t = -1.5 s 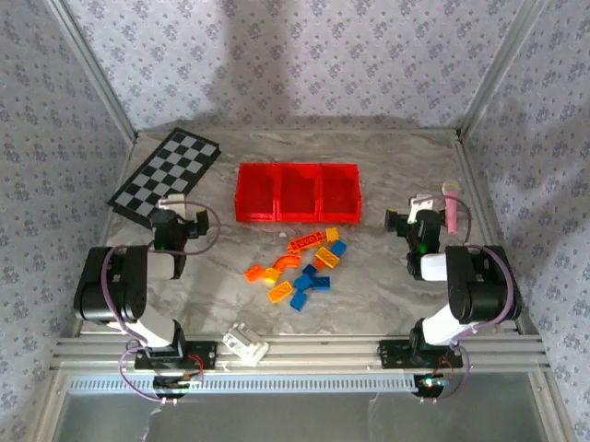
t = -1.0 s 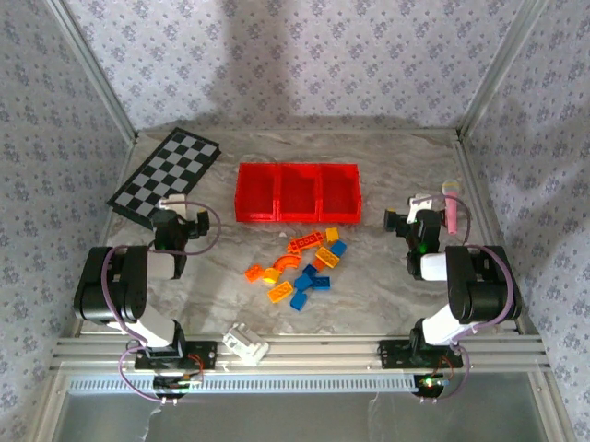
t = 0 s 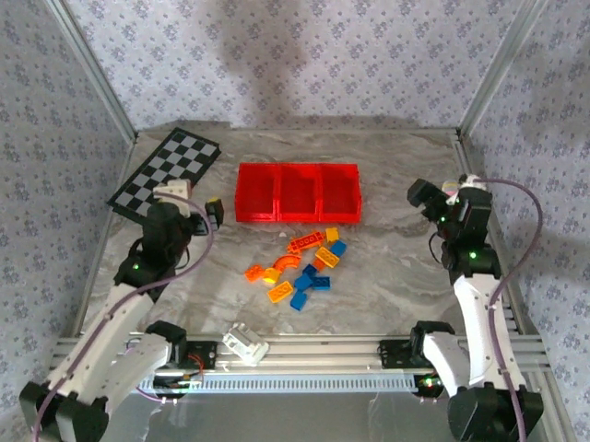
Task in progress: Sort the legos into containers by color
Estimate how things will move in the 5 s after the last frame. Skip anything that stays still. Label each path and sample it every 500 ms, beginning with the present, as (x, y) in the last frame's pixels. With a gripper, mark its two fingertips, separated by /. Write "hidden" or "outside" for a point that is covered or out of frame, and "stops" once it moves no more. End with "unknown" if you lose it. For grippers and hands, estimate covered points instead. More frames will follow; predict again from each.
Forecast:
small yellow brick: (332, 234) (332, 234) (332, 234) (332, 234) (332, 235) (334, 235) (333, 223) (337, 188) (339, 193) (336, 192) hidden
robot's left gripper: (176, 202)/(213, 200) (172, 252)/(204, 243) (174, 256)/(206, 246) (175, 258)/(206, 247) (176, 258)/(207, 247) (175, 258)/(206, 247) (175, 259)/(206, 248) (173, 262)/(204, 251) stops
robot's right gripper: (419, 185)/(446, 202) (338, 228)/(362, 234) (325, 228)/(346, 229) (328, 231)/(346, 231) (328, 232)/(344, 231) (332, 234)/(343, 233) (330, 219)/(339, 219) (335, 185)/(344, 185) (335, 190)/(345, 189) (332, 193)/(352, 194) (337, 223)/(359, 235)

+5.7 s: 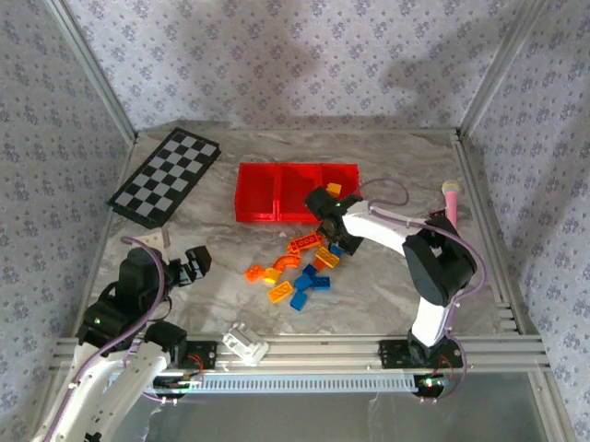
blue brick: (337, 248) (337, 248) (337, 248) hidden (297, 187) (297, 198) hidden hidden (301, 203) stops
robot's left gripper: (169, 260)/(202, 250) (170, 259)/(203, 249) (170, 259)/(203, 249) (194, 261)/(224, 255) (210, 261)/(237, 265) (212, 265)/(238, 272) (209, 263)/(236, 269) stops
robot's right gripper: (332, 232)/(350, 245) (336, 242)/(351, 252) (338, 245)/(347, 250) (316, 201)/(326, 204) (287, 181)/(296, 182) (289, 191)/(302, 192) (291, 196)/(308, 197) (310, 222)/(333, 219) (315, 250)/(338, 243) (315, 254)/(336, 246) (319, 254)/(338, 248)

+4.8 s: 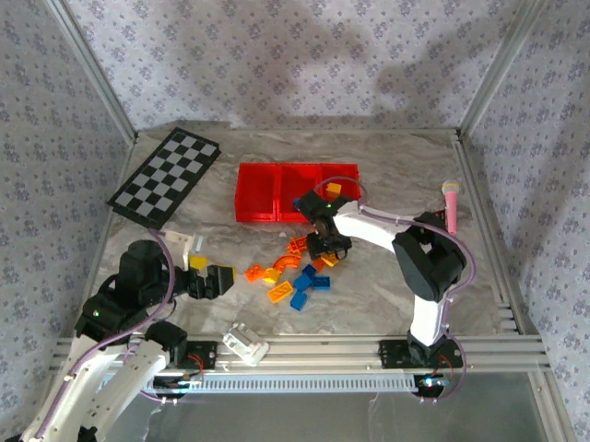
long yellow brick: (327, 257) (341, 263) (345, 264) (345, 264) (345, 264) (345, 264) (342, 217) (339, 182) (336, 200) (327, 203) (327, 203)
robot's right gripper: (318, 254)/(338, 247) (335, 254)/(351, 251) (347, 253)/(372, 256) (342, 250)/(367, 267) (338, 252)/(358, 269) (344, 258)/(353, 264) (345, 225)/(354, 229) (333, 177)/(342, 178) (332, 195)/(344, 197) (328, 196)/(343, 198) (318, 237)/(339, 232)

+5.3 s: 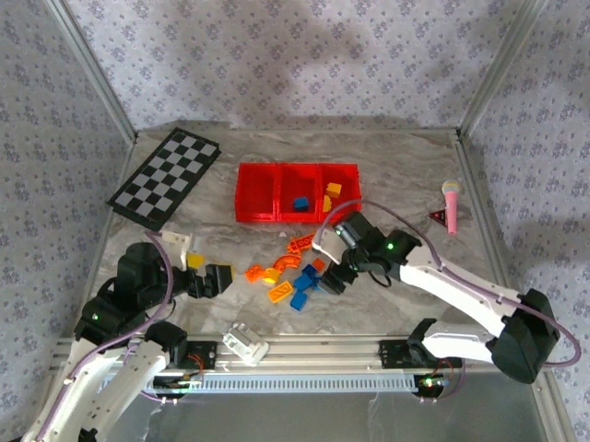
blue brick: (321, 283) (321, 283) (321, 283) (321, 282) (321, 282) (320, 273) hidden hidden hidden hidden (291, 184)
robot's right gripper: (323, 279)/(338, 253) (332, 296)/(337, 266) (327, 295)/(330, 268) (321, 291)/(322, 270) (324, 289)/(324, 279) (320, 277)/(320, 267) (288, 215)/(292, 206) (292, 182)/(300, 179) (293, 189)/(301, 188) (292, 187)/(306, 187) (292, 195)/(308, 196)

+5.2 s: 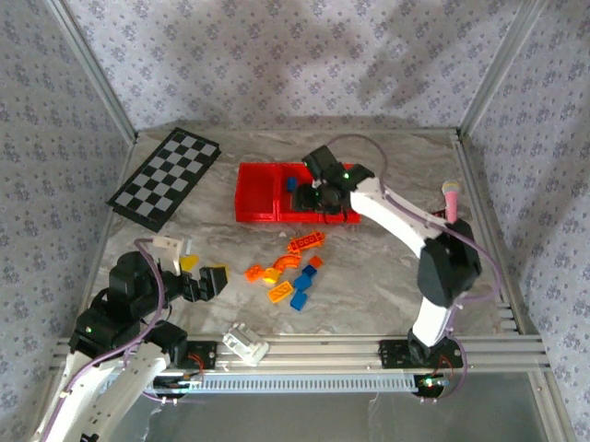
blue brick: (299, 300) (299, 300) (299, 300) hidden hidden hidden hidden hidden (298, 188) (290, 192) (291, 196)
robot's right gripper: (298, 204)/(319, 207) (286, 257)/(317, 265) (288, 286)/(313, 296) (287, 292)/(309, 303) (301, 299)/(316, 307) (307, 292)/(317, 295) (288, 205)/(299, 208) (294, 181)/(304, 182) (296, 186)/(308, 187) (292, 182)/(311, 183) (314, 200)/(341, 203)

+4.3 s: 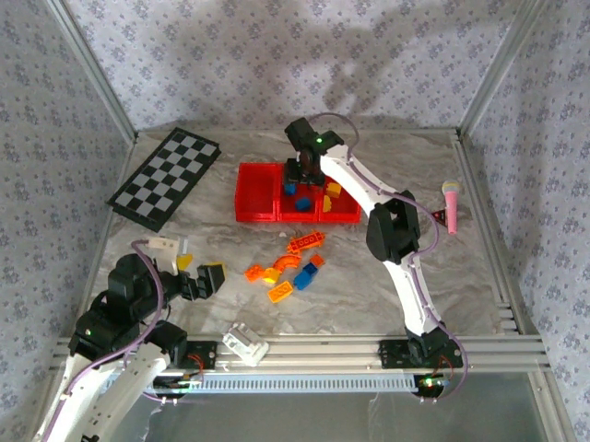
robot's left gripper: (192, 257)/(222, 263) (192, 257)/(223, 262) (198, 260)/(230, 259) (220, 263)/(254, 264) (235, 256)/(263, 272) (240, 253)/(258, 278) (241, 260)/(256, 280) (246, 262)/(257, 278) (251, 269)/(257, 278) (246, 255)/(251, 262) (244, 187)/(251, 192)
robot's right gripper: (291, 181)/(310, 182) (301, 190)/(324, 191) (339, 231)/(372, 234) (349, 254)/(382, 258) (344, 248)/(376, 252) (348, 245)/(379, 251) (350, 247)/(381, 253) (353, 247)/(384, 254) (356, 247)/(387, 255) (361, 246)/(392, 255) (362, 247)/(393, 257)

